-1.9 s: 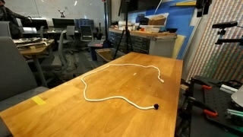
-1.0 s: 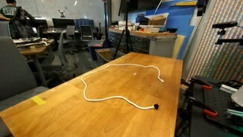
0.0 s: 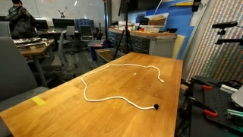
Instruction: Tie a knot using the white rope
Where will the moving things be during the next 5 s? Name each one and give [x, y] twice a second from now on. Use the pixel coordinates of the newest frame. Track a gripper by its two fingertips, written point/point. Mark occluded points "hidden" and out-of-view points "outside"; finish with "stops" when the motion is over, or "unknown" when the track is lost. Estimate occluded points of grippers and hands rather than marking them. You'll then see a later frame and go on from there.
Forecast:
white rope: [118, 83] [118, 83] [118, 83] [118, 83] [118, 83] [118, 83] [118, 83] [118, 83] [118, 82] [119, 81] [124, 76]
gripper: [194, 8]/[194, 11] [165, 5]/[164, 3] [148, 22]/[149, 24] [148, 30]/[148, 31] [136, 60]/[133, 65] [134, 75]/[131, 86] [136, 83]/[133, 95] [134, 91]/[131, 104] [132, 97]/[130, 104] [130, 99]/[130, 100] [142, 86]/[141, 86]

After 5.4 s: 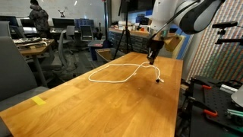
white rope: [127, 72] [145, 68] [148, 68] [146, 71] stops
gripper: [151, 64]/[151, 65] [182, 47]/[181, 47] [184, 50]/[184, 50] [181, 52]/[177, 56] [161, 54]/[152, 59] [163, 58]/[154, 62] [165, 66]/[154, 70] [163, 75]/[151, 79] [162, 73]/[152, 79] [164, 73]/[155, 80] [164, 73]/[155, 80]

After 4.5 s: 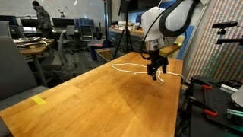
white rope: [146, 72] [146, 72] [146, 72] [146, 72] [146, 72] [145, 72] [144, 72] [144, 71] [142, 68] [141, 69] [140, 69]
gripper: [164, 73]/[155, 80] [164, 73]/[155, 80] [160, 75]/[150, 80] [161, 76]/[151, 80] [163, 78]/[152, 80] [158, 79]/[152, 80] [151, 81]/[150, 81] [141, 66]/[140, 66] [133, 50]/[132, 50] [129, 53]/[128, 53] [126, 54]/[124, 55]

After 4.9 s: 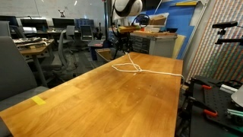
gripper: [126, 54]/[125, 55] [123, 53]/[120, 54] [132, 53]/[122, 58] [148, 56]/[138, 62] [145, 52]/[137, 57] [152, 49]/[147, 53] [158, 53]/[158, 57] [169, 60]/[175, 65] [169, 62]/[175, 67] [165, 64]/[170, 69] [163, 71]/[168, 75]

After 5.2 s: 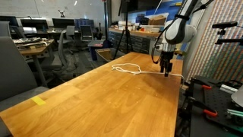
white rope: [139, 71] [139, 71] [138, 71] [136, 70] [135, 67] [134, 67] [134, 67] [135, 68] [135, 70] stops
gripper: [162, 72]/[166, 76] [162, 74]/[163, 75] [160, 74]/[160, 74] [147, 61]/[148, 61] [126, 39]/[126, 40] [132, 26]/[132, 26] [150, 43]/[150, 43] [160, 53]/[160, 53] [161, 54]/[161, 56] [154, 62]/[154, 62] [151, 62]/[152, 63]

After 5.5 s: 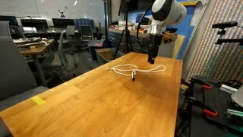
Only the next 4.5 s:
gripper: [149, 62]/[152, 64] [161, 71]/[161, 74] [156, 72]/[156, 76] [138, 70]/[136, 74] [133, 78]/[130, 82] [131, 81]/[129, 83] [141, 81]/[141, 82] [150, 81]/[149, 82] [153, 78]/[153, 82] [144, 63]/[147, 71]

